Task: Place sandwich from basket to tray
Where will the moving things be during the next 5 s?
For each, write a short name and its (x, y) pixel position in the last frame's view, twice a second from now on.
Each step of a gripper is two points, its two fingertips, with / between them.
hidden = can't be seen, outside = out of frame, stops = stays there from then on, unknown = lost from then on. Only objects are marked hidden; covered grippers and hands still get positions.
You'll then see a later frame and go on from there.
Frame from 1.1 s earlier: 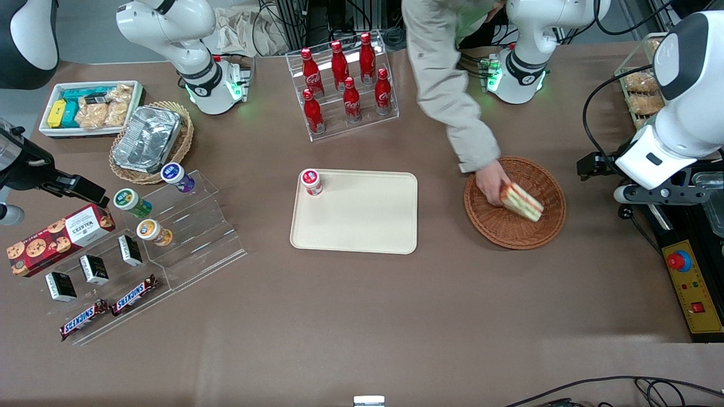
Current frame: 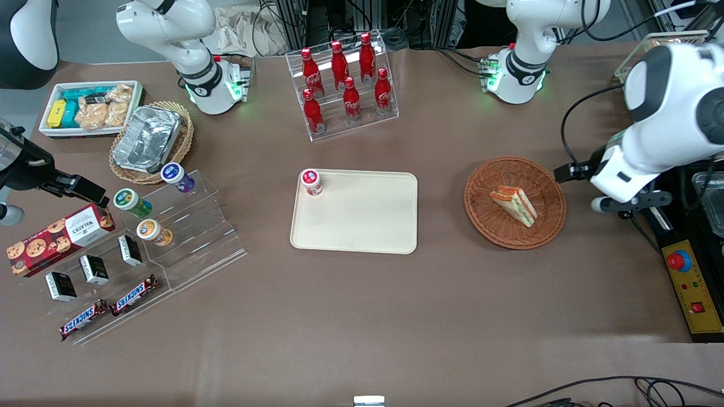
wrapped triangular sandwich: (515, 205) (515, 205) (515, 205) (515, 205) (515, 205) (515, 205) (515, 205) (515, 205) (518, 205) (540, 200) (505, 202)
gripper: (560, 180)/(599, 175) (535, 194)/(567, 183) (521, 198)/(546, 181) (516, 198)/(538, 181) (519, 202)/(541, 185) (512, 204)/(533, 185) (502, 205)/(521, 188) (504, 205)/(522, 190) (513, 203)/(518, 198) (540, 194)/(546, 190) (530, 178)/(536, 176)

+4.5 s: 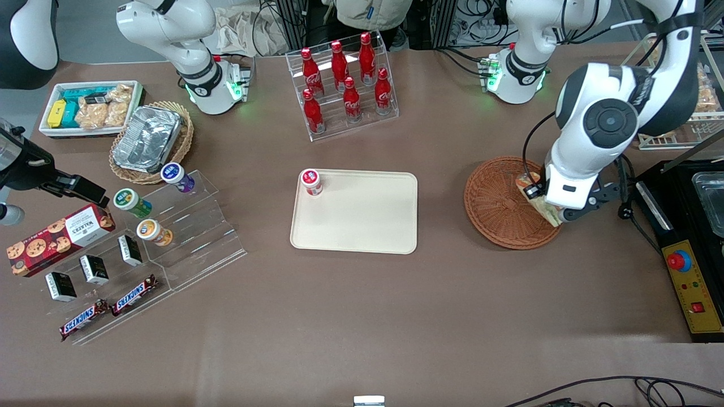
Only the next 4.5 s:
wrapped triangular sandwich: (542, 200) (503, 202) (464, 205) (424, 207) (394, 217) (390, 222) stops
gripper: (541, 193)/(547, 190) (527, 178)/(534, 176) (475, 173)/(482, 173) (416, 186)/(422, 187) (385, 199)/(389, 201) (386, 207)/(395, 210) (395, 205)/(426, 211) (469, 189)/(508, 198) (555, 170)/(598, 172) (582, 167)/(624, 168)

